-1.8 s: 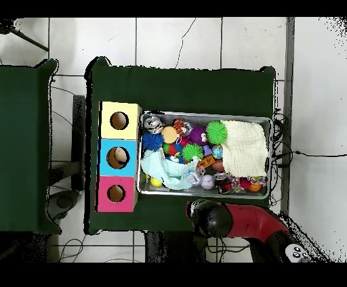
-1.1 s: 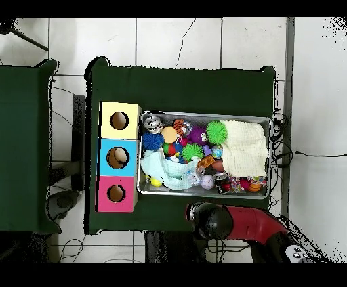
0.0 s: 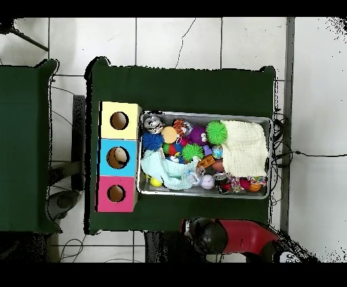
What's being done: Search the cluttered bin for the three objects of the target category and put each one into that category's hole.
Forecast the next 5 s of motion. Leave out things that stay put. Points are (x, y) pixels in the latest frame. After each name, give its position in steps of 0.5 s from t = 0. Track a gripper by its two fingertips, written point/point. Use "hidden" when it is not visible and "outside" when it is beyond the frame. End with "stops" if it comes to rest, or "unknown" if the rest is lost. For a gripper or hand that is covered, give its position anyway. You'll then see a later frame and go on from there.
gripper: (194, 225)/(194, 225) (196, 223)/(196, 223) (199, 220)/(199, 220) (203, 215)/(203, 215) (206, 203)/(206, 203) (203, 200)/(203, 200) (201, 199)/(201, 199) (200, 201)/(200, 201) (200, 201)/(200, 201) (204, 199)/(204, 199) (206, 199)/(206, 199)

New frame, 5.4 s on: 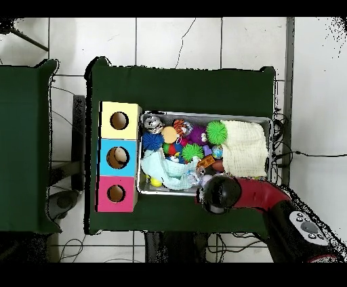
gripper: (206, 199)/(206, 199) (207, 199)/(207, 199) (208, 199)/(208, 199) (209, 198)/(209, 198) (210, 196)/(210, 196) (214, 181)/(214, 181) (216, 165)/(216, 165) (211, 158)/(211, 158) (207, 160)/(207, 160) (209, 158)/(209, 158) (217, 163)/(217, 163)

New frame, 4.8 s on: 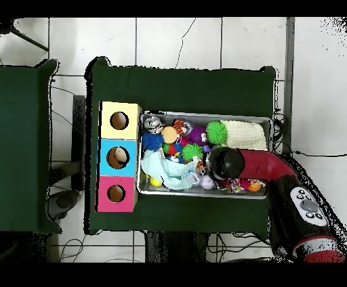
gripper: (215, 160)/(215, 160) (215, 170)/(215, 170) (211, 177)/(211, 177) (210, 179)/(210, 179) (208, 176)/(208, 176) (208, 172)/(208, 172) (208, 172)/(208, 172) (208, 172)/(208, 172) (205, 172)/(212, 172) stops

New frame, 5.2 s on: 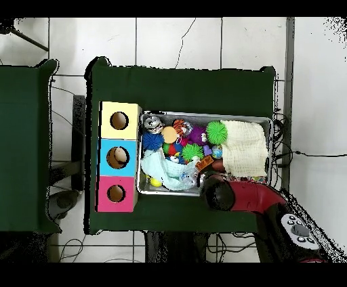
gripper: (205, 176)/(216, 177) (209, 187)/(220, 188) (210, 187)/(221, 188) (209, 186)/(219, 187) (208, 186)/(218, 187) (200, 191)/(210, 192) (198, 190)/(208, 191) (199, 190)/(209, 191) (202, 188)/(211, 191) (207, 186)/(215, 190) (208, 185)/(216, 190)

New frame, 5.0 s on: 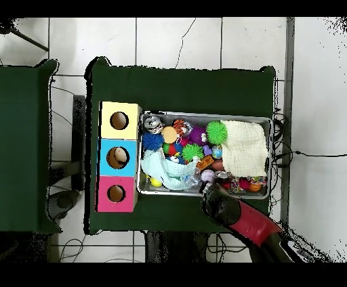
gripper: (208, 185)/(216, 190) (208, 185)/(216, 190) (207, 187)/(216, 192) (206, 192)/(214, 198) (206, 192)/(214, 198) (204, 193)/(213, 200) (194, 193)/(203, 199) (194, 183)/(202, 189) (201, 175)/(209, 181) (206, 169)/(214, 176) (204, 164)/(213, 170)

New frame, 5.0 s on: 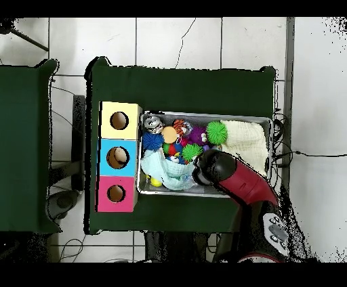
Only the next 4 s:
gripper: (204, 164)/(213, 170) (201, 163)/(209, 169) (198, 163)/(206, 169) (196, 165)/(205, 171) (198, 163)/(206, 169) (199, 164)/(207, 170) (199, 163)/(207, 169) (200, 163)/(207, 169) (204, 161)/(212, 168)

